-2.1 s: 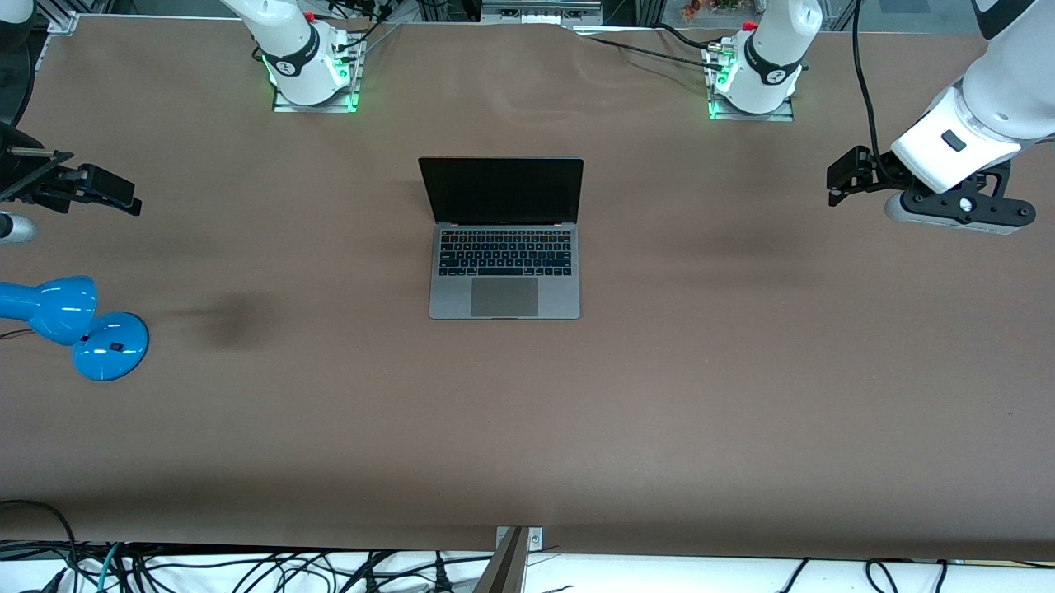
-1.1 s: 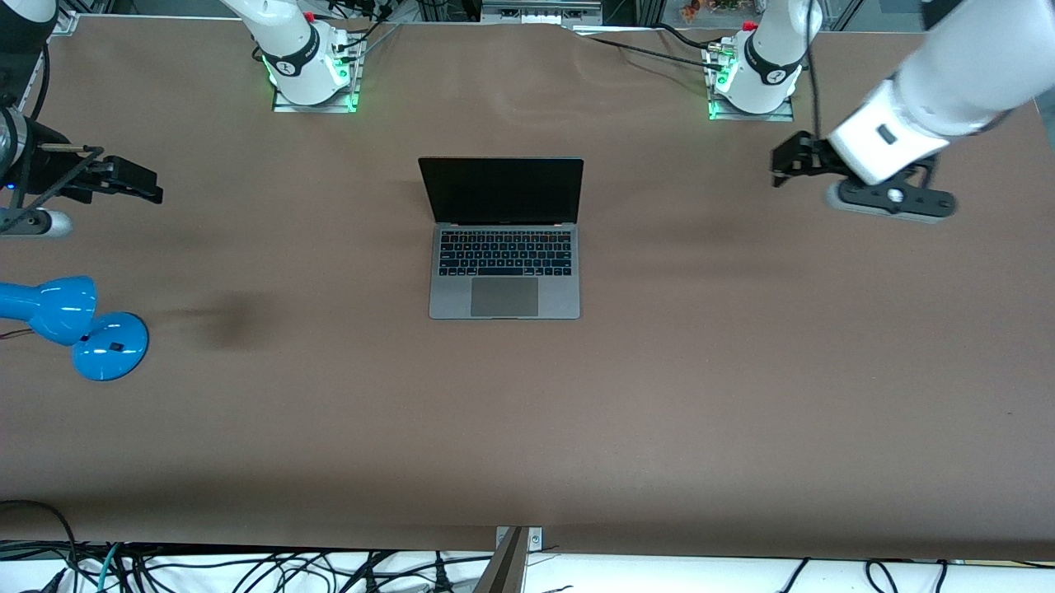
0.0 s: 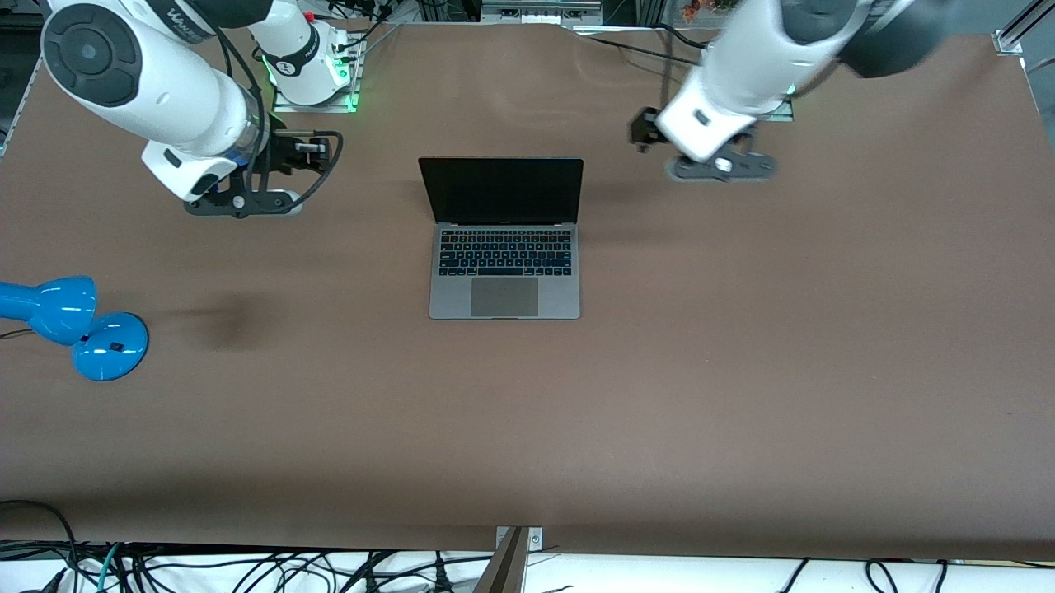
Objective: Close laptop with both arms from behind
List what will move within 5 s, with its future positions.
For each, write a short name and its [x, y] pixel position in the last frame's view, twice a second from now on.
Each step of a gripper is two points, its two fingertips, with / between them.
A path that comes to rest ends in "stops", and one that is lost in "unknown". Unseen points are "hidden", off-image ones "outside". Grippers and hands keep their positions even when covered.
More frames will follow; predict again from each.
grey laptop: [503, 237] [503, 237] [503, 237] [503, 237] [503, 238] [503, 242] [503, 248] [504, 259] [504, 269] stops
robot's left gripper: [643, 146]/[700, 146] [588, 127]/[617, 124] [588, 124]/[588, 124] [573, 130]/[573, 130] [564, 146]/[564, 146] [566, 161]/[567, 161] [564, 172]/[565, 171] [562, 190]/[563, 190] [563, 216]/[564, 216] [565, 232]/[566, 232] [565, 237]/[565, 237]
robot's right gripper: [288, 169]/[324, 169] [355, 153]/[360, 153] [393, 135]/[393, 135] [418, 135]/[418, 135] [428, 136]/[429, 136] [441, 142]/[442, 142] [448, 157]/[448, 157] [445, 171]/[445, 171] [443, 194]/[444, 194] [433, 209]/[434, 209] [429, 232]/[430, 232]

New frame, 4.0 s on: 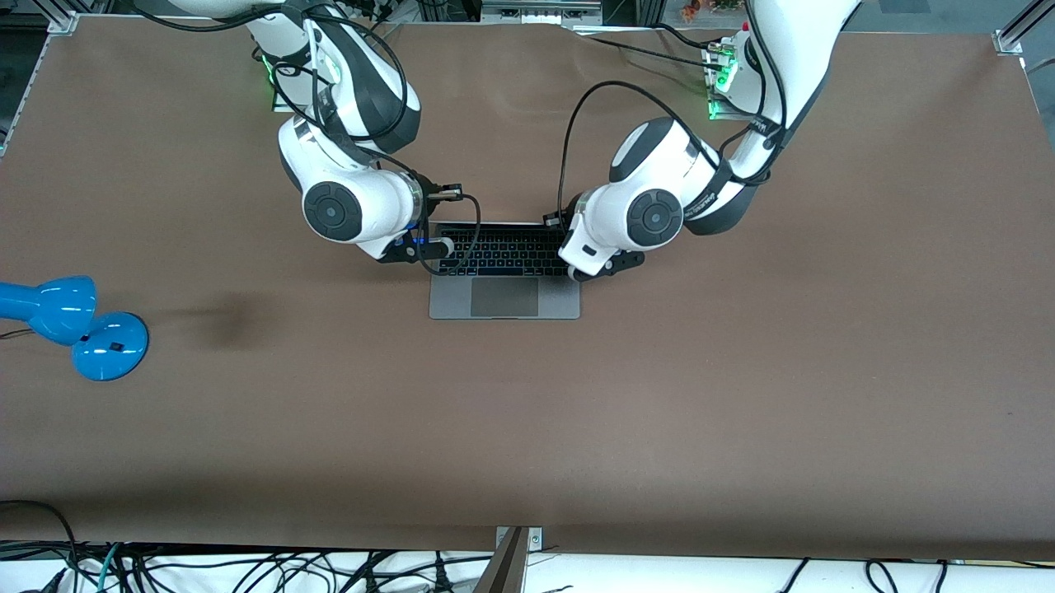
robot's left gripper: [563, 214]/[563, 214] [565, 231]/[566, 231] [565, 236]/[565, 236] [569, 251]/[569, 251] [568, 263]/[569, 263] [568, 275]/[568, 275] [570, 283]/[571, 283] [571, 290]/[571, 290] [572, 291]/[572, 291] [570, 295]/[572, 294] [573, 302]/[600, 294]
robot's right gripper: [443, 193]/[444, 193] [434, 208]/[434, 208] [429, 231]/[430, 231] [429, 248]/[430, 248] [433, 259]/[433, 259] [435, 271]/[436, 271] [434, 281]/[434, 281] [436, 292]/[436, 291] [438, 296]/[438, 296] [434, 300]/[441, 298] [405, 314]/[441, 304]

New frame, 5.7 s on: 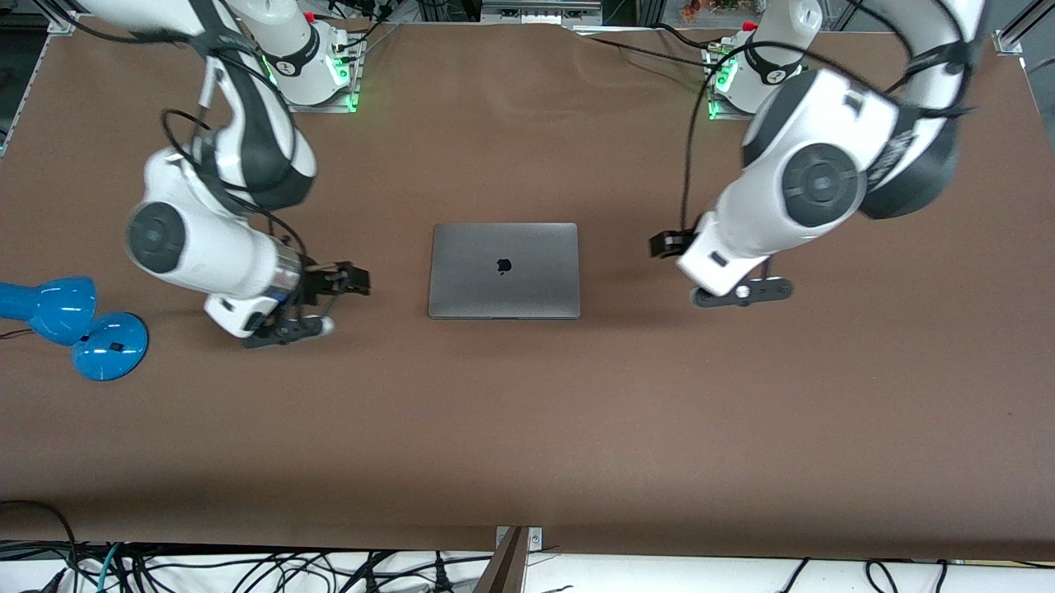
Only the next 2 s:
robot's left gripper: [663, 251]/[719, 246] [783, 217]/[847, 216] [843, 166]/[912, 170] [869, 143]/[940, 151] [849, 147]/[919, 157]
robot's right gripper: [316, 300]/[364, 291] [202, 266]/[263, 259] [134, 230]/[201, 228] [128, 193]/[193, 193] [123, 187]/[189, 186]

